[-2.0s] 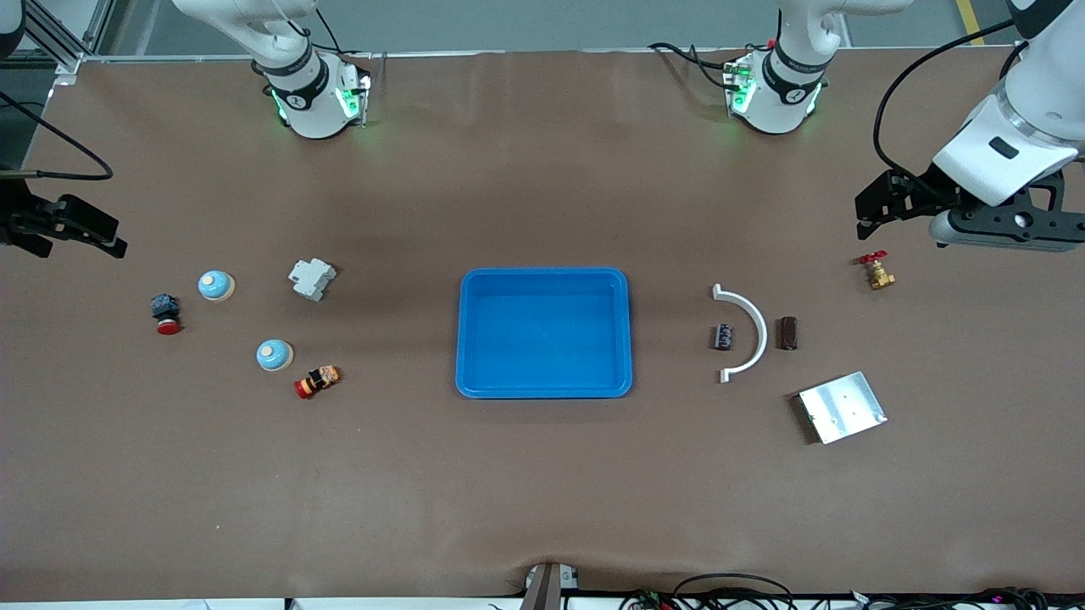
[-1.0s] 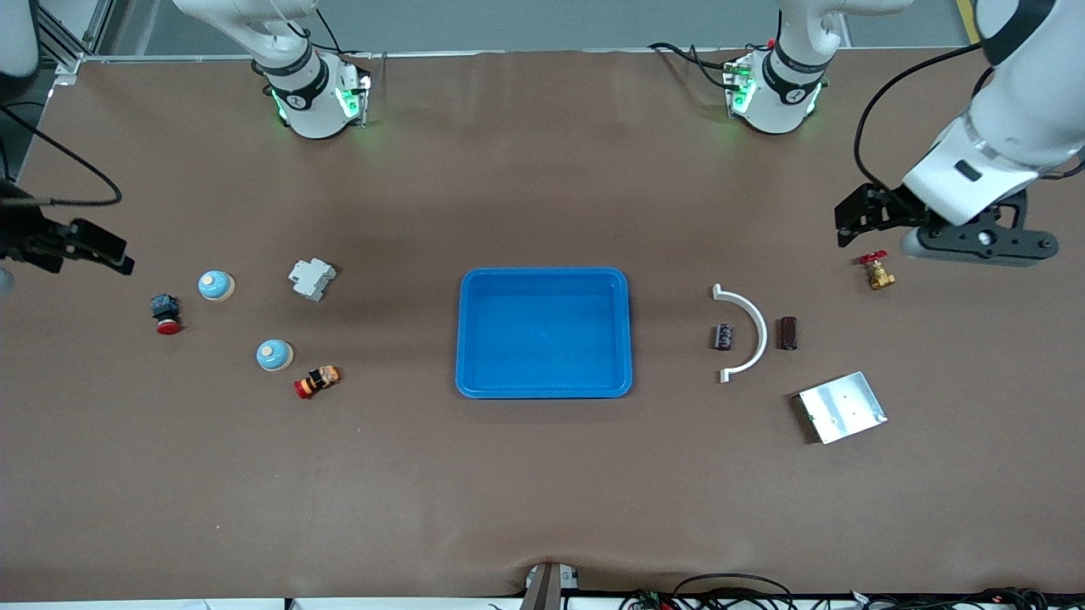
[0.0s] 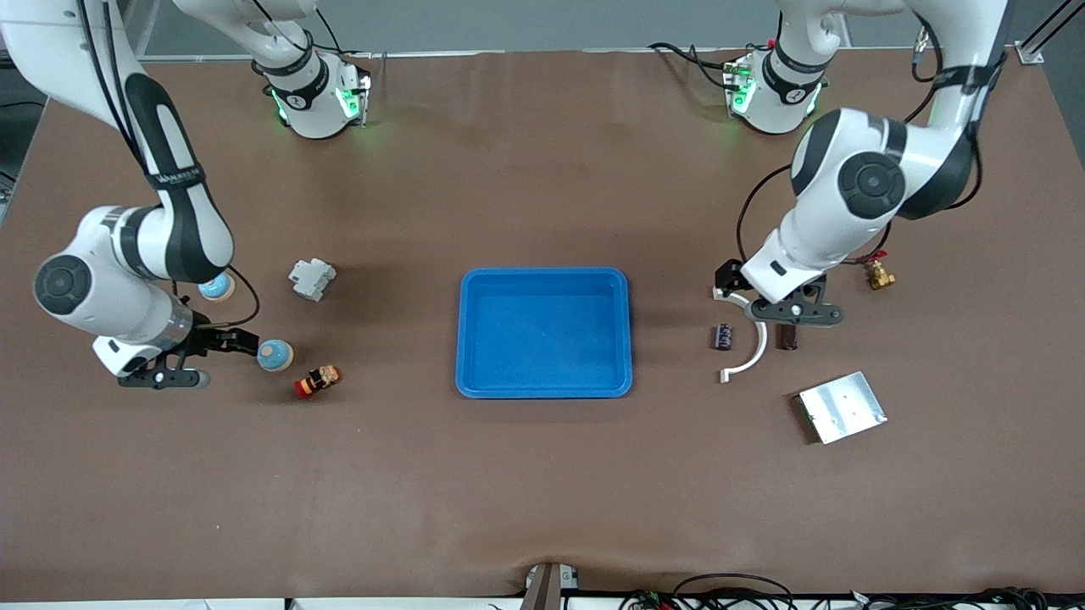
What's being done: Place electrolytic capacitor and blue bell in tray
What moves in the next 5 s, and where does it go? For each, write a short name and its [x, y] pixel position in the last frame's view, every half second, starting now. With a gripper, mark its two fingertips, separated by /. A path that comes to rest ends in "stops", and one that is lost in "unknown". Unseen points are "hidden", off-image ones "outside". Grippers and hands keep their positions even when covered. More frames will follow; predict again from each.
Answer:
blue bell: [275, 354] [275, 354] [275, 354] [275, 354] [275, 355] [276, 356] [306, 354] [406, 341] [458, 319] [473, 315] [487, 312]
robot's left gripper: [727, 292]/[780, 297] [709, 312]/[755, 316] [702, 326]/[747, 329] [701, 334]/[738, 336] [712, 345]/[728, 345] [691, 347]/[707, 340] [659, 361]/[665, 345] [613, 362]/[613, 345] [585, 342]/[584, 326] [576, 325]/[576, 310] [585, 319]/[586, 304]
robot's right gripper: [205, 352]/[252, 351] [226, 357]/[270, 356] [253, 356]/[295, 355] [252, 356]/[293, 357] [254, 356]/[295, 357] [261, 357]/[290, 358] [284, 359]/[315, 363] [400, 337]/[431, 345] [445, 316]/[475, 324] [458, 312]/[488, 319] [469, 309]/[499, 315]

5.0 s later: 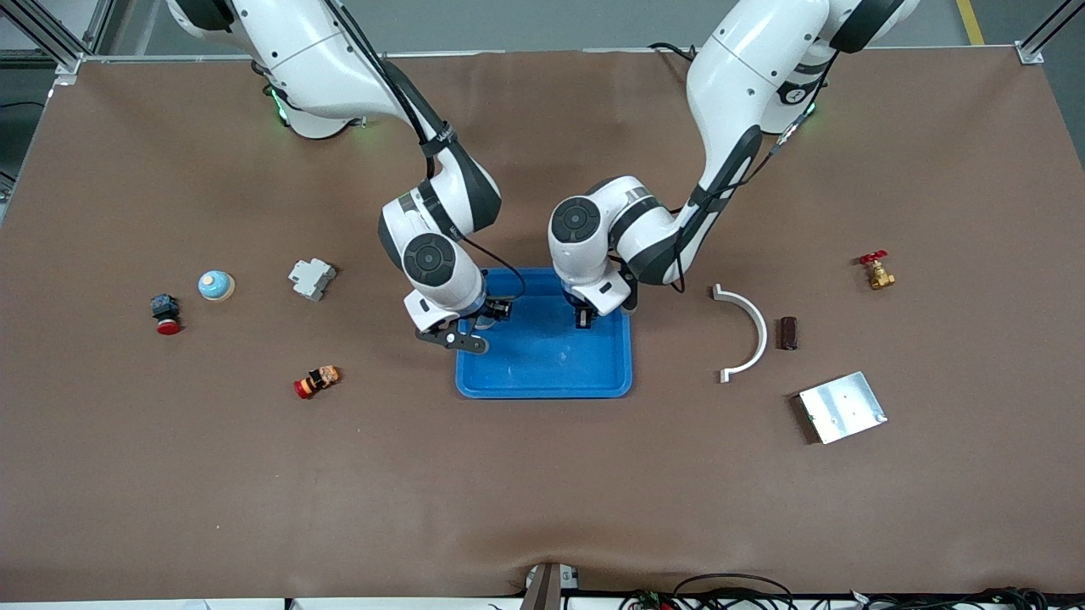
robot's left gripper: [585, 319]/[586, 304] [584, 329]/[585, 301] [605, 340]/[620, 298] [604, 336]/[647, 313] [639, 344]/[688, 335] [704, 343]/[754, 338] [752, 337]/[801, 337] [779, 331]/[826, 337] [781, 328]/[827, 337] [782, 332]/[826, 341] [775, 333]/[818, 342]
robot's right gripper: [469, 309]/[499, 316] [471, 307]/[500, 313] [477, 302]/[507, 308] [482, 297]/[513, 303] [459, 301]/[501, 312] [360, 308]/[406, 322] [244, 315]/[291, 324] [192, 304]/[236, 309] [172, 293]/[214, 294] [191, 292]/[230, 293] [195, 291]/[234, 292]

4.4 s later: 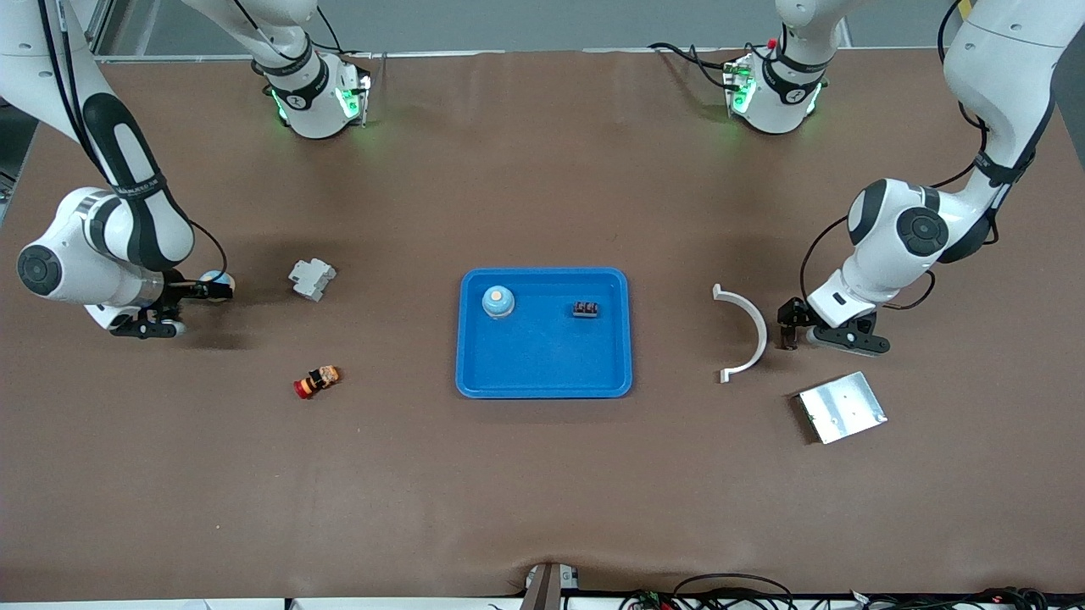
blue bell: [215, 285] [215, 285] [215, 285] [215, 285] [220, 282] [217, 299] [315, 319] [418, 338] [472, 347] [490, 346] [495, 346]
dark brown electrolytic capacitor: [788, 332] [788, 332] [788, 332] [791, 332] [810, 335] [809, 350] [743, 344] [673, 337] [626, 349] [603, 357] [590, 358]
robot's left gripper: [785, 331]/[830, 340] [777, 332]/[820, 342] [774, 333]/[815, 342] [787, 339]/[803, 342] [804, 345]/[821, 347] [803, 358]/[820, 353] [752, 365]/[761, 351] [667, 346]/[671, 329] [622, 359]/[624, 342] [608, 362]/[610, 346] [592, 361]/[594, 345]
robot's right gripper: [188, 292]/[228, 293] [194, 292]/[233, 292] [197, 289]/[236, 290] [202, 288]/[240, 289] [208, 284]/[236, 284] [206, 301]/[236, 298] [271, 332]/[306, 329] [401, 341]/[435, 347] [468, 345]/[499, 356] [476, 340]/[506, 351] [478, 341]/[507, 352]

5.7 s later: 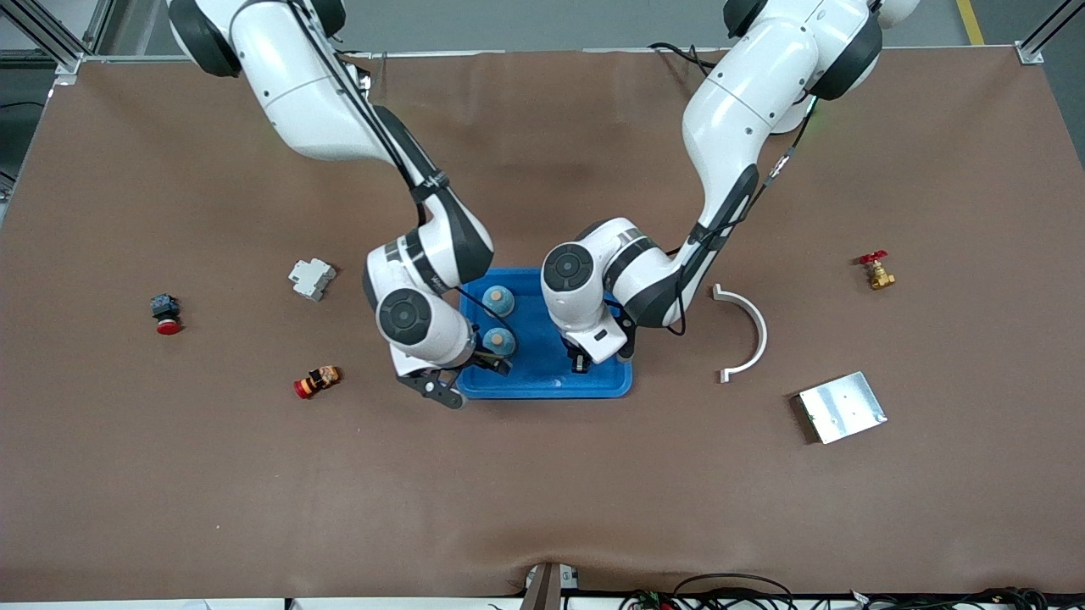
robot's left gripper: [585, 362]/[587, 346] [583, 361]/[585, 345] [582, 362]/[584, 345] [583, 372]/[589, 329] [589, 368]/[612, 326] [631, 373]/[668, 337] [658, 369]/[709, 346] [721, 383]/[778, 373] [773, 396]/[833, 391] [832, 389]/[898, 385] [860, 328]/[933, 330]
robot's right gripper: [461, 347]/[501, 366] [368, 357]/[412, 375] [205, 325]/[258, 335] [74, 276]/[135, 281] [18, 258]/[89, 264] [36, 255]/[106, 259] [32, 257]/[102, 262] [35, 255]/[103, 266] [24, 254]/[93, 265] stops

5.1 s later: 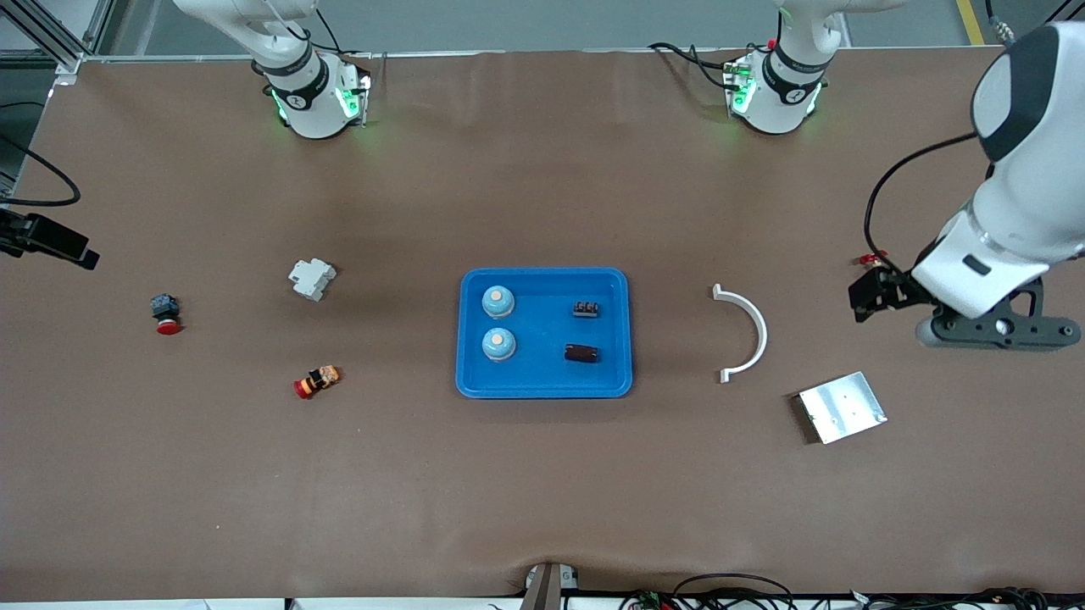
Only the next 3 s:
robot's left gripper: [861, 319]/[933, 322] [885, 273]/[958, 279] [871, 273]/[942, 281] stops

